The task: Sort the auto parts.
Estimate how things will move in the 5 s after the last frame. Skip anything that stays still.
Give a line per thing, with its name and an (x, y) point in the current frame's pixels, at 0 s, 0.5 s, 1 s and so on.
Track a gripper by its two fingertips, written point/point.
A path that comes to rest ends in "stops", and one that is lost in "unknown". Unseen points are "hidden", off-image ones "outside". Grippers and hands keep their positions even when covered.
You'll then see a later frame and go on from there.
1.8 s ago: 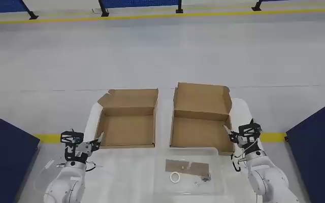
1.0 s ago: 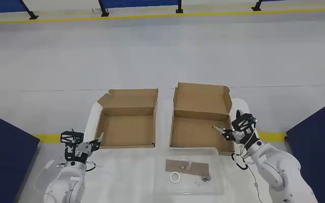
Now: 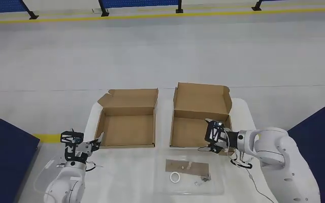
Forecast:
robot's right gripper: (198, 151)/(207, 120) (198, 153)/(205, 120) (195, 162)/(195, 130) (197, 164)/(196, 131) (200, 170)/(196, 137) (203, 176)/(198, 142) (203, 185)/(195, 152) (205, 190)/(197, 157) (209, 194)/(200, 162) (208, 194)/(200, 162) (206, 194)/(201, 162)

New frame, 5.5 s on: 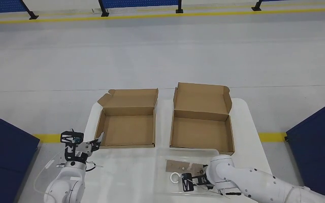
silver metal fitting: hidden hidden hidden hidden hidden hidden hidden (196, 167) (195, 166) (194, 163) (195, 156)
robot's right gripper: (205, 187)/(201, 169) (206, 186)/(203, 171) (207, 187)/(204, 173) (205, 181)/(205, 178) (204, 178)/(203, 175) (202, 173)/(202, 170) (197, 169)/(197, 166) (195, 171)/(195, 168) (194, 167)/(194, 165) (195, 163)/(195, 161) (194, 160)/(194, 158)

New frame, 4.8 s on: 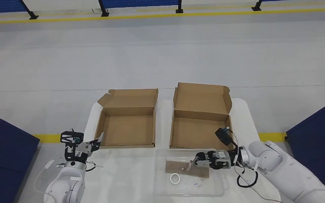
silver metal fitting: (194, 162) (197, 147) (198, 142) (207, 135) (212, 134) (215, 136) (206, 149) (235, 147) (235, 147) (211, 154) (233, 144)
robot's right gripper: (195, 163)/(195, 161) (201, 146)/(199, 145) (204, 142)/(201, 141) (218, 129)/(214, 128) (221, 130)/(216, 130) (244, 124)/(237, 125) (212, 143)/(206, 143) (242, 146)/(234, 147) (257, 134)/(250, 135) (220, 147)/(214, 148) (243, 137)/(236, 138)

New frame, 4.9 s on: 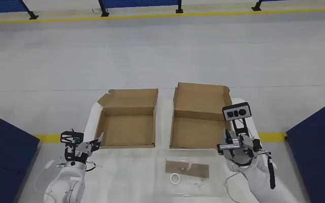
silver metal fitting: (231, 145) (241, 141) (241, 142) (227, 145) (218, 149) (215, 155) (199, 161) (193, 159) (195, 160) (202, 154) (209, 146)
robot's right gripper: (238, 139)/(232, 140) (248, 135)/(241, 136) (248, 136)/(241, 137) (235, 139)/(229, 140) (227, 142)/(220, 143) (224, 148)/(218, 149) (206, 155)/(203, 156) (200, 155)/(197, 155) (196, 159)/(197, 158) (198, 156)/(200, 155) (208, 144)/(210, 142)

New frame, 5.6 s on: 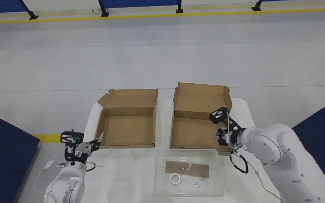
silver metal fitting: (217, 137) hidden hidden hidden hidden hidden hidden hidden (212, 131) (212, 131) hidden
robot's right gripper: (215, 137)/(217, 136) (211, 139)/(213, 138) (211, 140)/(213, 138) (210, 131)/(212, 130) (210, 132)/(212, 132) (210, 133)/(213, 132) (211, 133)/(213, 133) (208, 134)/(215, 132) (200, 133)/(224, 126) (199, 130)/(224, 123) (192, 133)/(215, 120)

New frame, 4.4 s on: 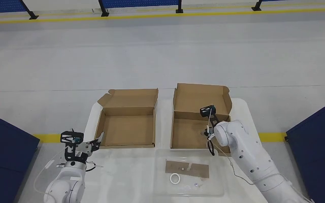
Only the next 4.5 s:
robot's right gripper: (200, 133)/(225, 126) (192, 133)/(215, 120) (189, 137)/(209, 121) (185, 155)/(197, 128) (182, 162)/(192, 133) (186, 176)/(189, 143) (188, 179)/(188, 146) (196, 189)/(191, 154) (195, 191)/(189, 157) (197, 194)/(191, 160)

